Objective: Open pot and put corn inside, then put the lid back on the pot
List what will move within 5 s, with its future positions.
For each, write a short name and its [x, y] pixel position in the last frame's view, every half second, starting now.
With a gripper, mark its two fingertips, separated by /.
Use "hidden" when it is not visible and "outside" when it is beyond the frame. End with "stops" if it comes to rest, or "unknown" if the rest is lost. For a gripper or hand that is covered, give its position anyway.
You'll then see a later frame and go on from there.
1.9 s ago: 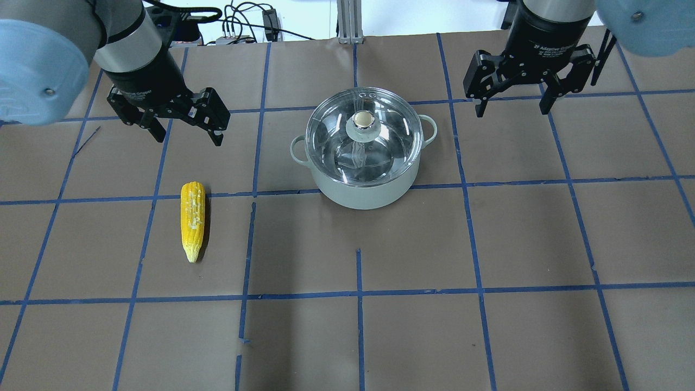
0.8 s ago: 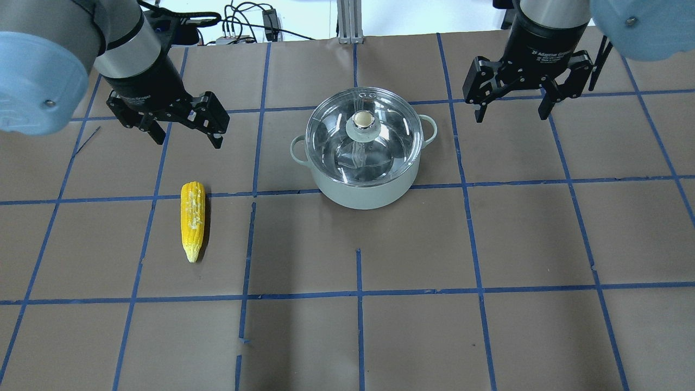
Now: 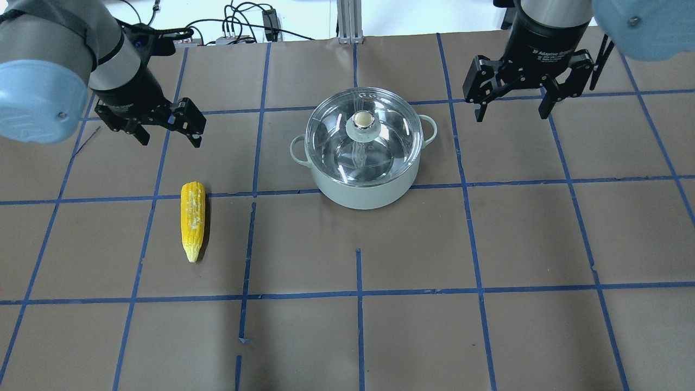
yellow corn cob: [192, 220] [192, 220] [192, 220] [192, 220] [192, 220] [192, 220] [192, 220] [190, 219] [180, 196] [170, 174] [177, 163]
robot's left gripper: [142, 158]/[187, 159] [155, 187]/[196, 187] [167, 202]/[206, 202] [171, 203]/[209, 203] [173, 205]/[211, 204] [172, 211]/[209, 210] [170, 212]/[205, 210] [180, 209]/[195, 208] [169, 193]/[177, 192] [153, 161]/[162, 161] [175, 144]/[185, 145]
robot's right gripper: [480, 118]/[538, 116] [480, 117]/[538, 114] [479, 115]/[537, 112] [479, 114]/[537, 112] [472, 110]/[530, 108] [399, 101]/[454, 101] [348, 111]/[396, 109] [341, 117]/[385, 116] [344, 118]/[387, 116] [347, 127]/[386, 126] [350, 130]/[373, 130]

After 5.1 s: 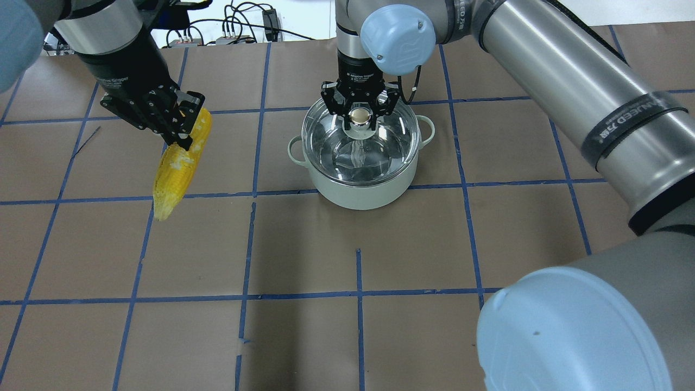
yellow corn cob: [181, 162] [184, 167] [205, 168] [251, 165] [300, 157] [325, 146] [351, 134] [360, 134] [360, 141] [359, 147] [359, 147]
glass pot lid: [361, 133] [369, 119] [431, 95] [503, 85] [506, 88] [506, 87] [505, 87] [503, 84] [499, 78] [488, 76] [433, 92]
robot's left gripper: [178, 145]/[187, 146] [184, 150]/[192, 151] [202, 151]/[210, 152] [245, 149]/[253, 149] [300, 139]/[307, 139] [342, 125]/[348, 125] [353, 111]/[359, 110] [348, 117]/[366, 116] [324, 106]/[366, 104] [280, 111]/[324, 113] [220, 137]/[269, 138]
robot's right gripper: [349, 127]/[373, 128] [361, 103]/[386, 104] [449, 76]/[474, 77] [498, 77]/[522, 77] [500, 79]/[524, 79] [500, 79]/[524, 79] [499, 78]/[523, 78] [499, 77]/[523, 78] [499, 71]/[524, 71] [481, 64]/[507, 65] [421, 80]/[448, 83]

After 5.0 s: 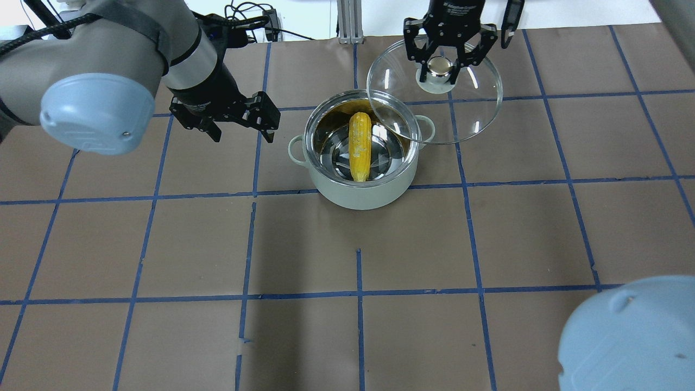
glass pot lid: [434, 91] [391, 119] [379, 120] [369, 123] [360, 125] [354, 127] [357, 129] [360, 133] stops
robot's left gripper: [221, 137]/[270, 137] [206, 139]/[257, 140] [198, 138]/[250, 141] [174, 139]/[225, 140] [172, 140]/[222, 141] [160, 140]/[213, 142] [156, 139]/[210, 137] [153, 140]/[208, 133] [153, 141]/[209, 135] [153, 141]/[208, 136] [153, 147]/[209, 142]
robot's right gripper: [424, 79]/[451, 81] [376, 110]/[402, 112] [365, 112]/[390, 114] [355, 116]/[379, 117] [343, 116]/[367, 118] [341, 119]/[365, 121] [346, 121]/[369, 123] [348, 124]/[371, 126] stops

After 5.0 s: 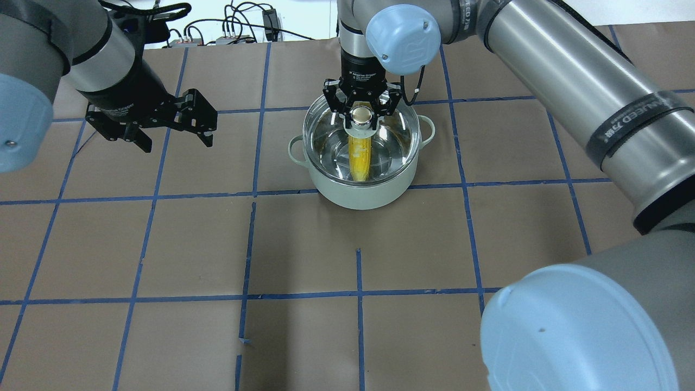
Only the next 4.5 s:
robot's left gripper: [153, 147]/[209, 141] [152, 155]/[209, 149] [154, 158]/[210, 152] [156, 158]/[212, 153] [157, 158]/[213, 153] [159, 158]/[214, 153] [161, 158]/[216, 152] [163, 156]/[217, 150] [171, 151]/[224, 144] [172, 151]/[226, 144]
robot's right gripper: [350, 126]/[373, 127] [350, 127]/[373, 128] [349, 127]/[375, 128] [346, 124]/[377, 125] [346, 115]/[382, 116] [345, 116]/[381, 118] [346, 118]/[382, 120] [345, 109]/[383, 111] [381, 87]/[425, 83] [452, 90]/[508, 82]

